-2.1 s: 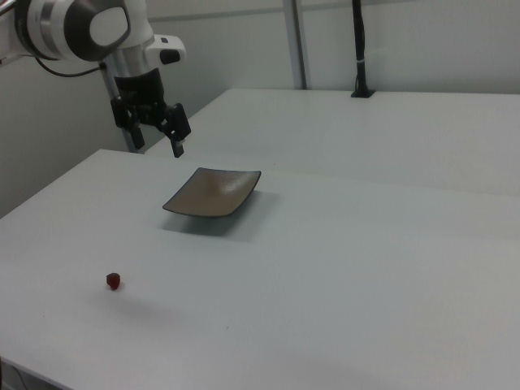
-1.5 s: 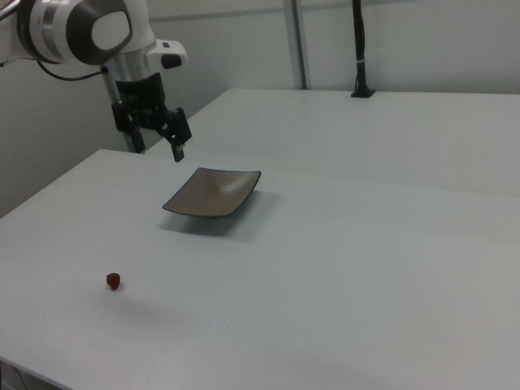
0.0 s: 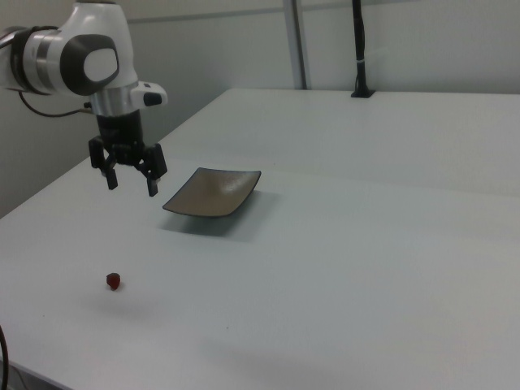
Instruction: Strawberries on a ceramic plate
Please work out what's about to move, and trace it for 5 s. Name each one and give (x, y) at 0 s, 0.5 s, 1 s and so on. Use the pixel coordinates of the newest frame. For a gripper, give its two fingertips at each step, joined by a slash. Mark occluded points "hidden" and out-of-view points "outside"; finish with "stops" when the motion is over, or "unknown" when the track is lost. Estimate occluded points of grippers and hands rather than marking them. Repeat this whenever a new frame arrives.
red strawberry: (114, 281) (114, 281) (114, 281) (114, 281) (114, 281) (114, 281) (114, 281) (115, 281) (116, 278) (130, 236) (144, 195)
gripper: (154, 194)/(117, 188) (141, 221)/(103, 217) (130, 242)/(92, 240) (125, 254)/(87, 254) (126, 262)/(89, 263) (127, 270)/(91, 270) (133, 272)/(99, 272) (128, 279)/(100, 278) (122, 281)/(110, 280) (126, 246)/(114, 246) (151, 198)/(139, 197)

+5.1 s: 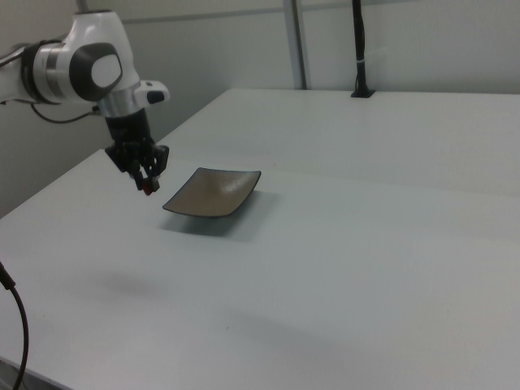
red strawberry: (147, 187) (161, 174) (174, 162) (191, 165) (203, 176) (206, 191) (208, 203) stops
gripper: (156, 190)/(144, 189) (168, 173)/(156, 172) (180, 161)/(169, 159) (199, 165)/(189, 163) (211, 180)/(201, 178) (213, 190)/(203, 189) (220, 180)/(195, 176) (209, 160)/(179, 156) (190, 152)/(157, 146) (181, 157)/(148, 147) (176, 169)/(144, 157)

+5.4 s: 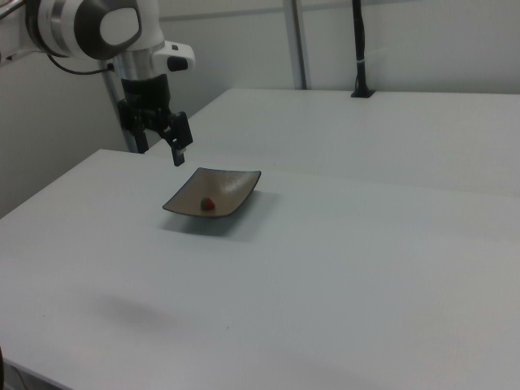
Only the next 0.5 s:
gripper: (179, 164)/(146, 153) (190, 162)/(155, 154)

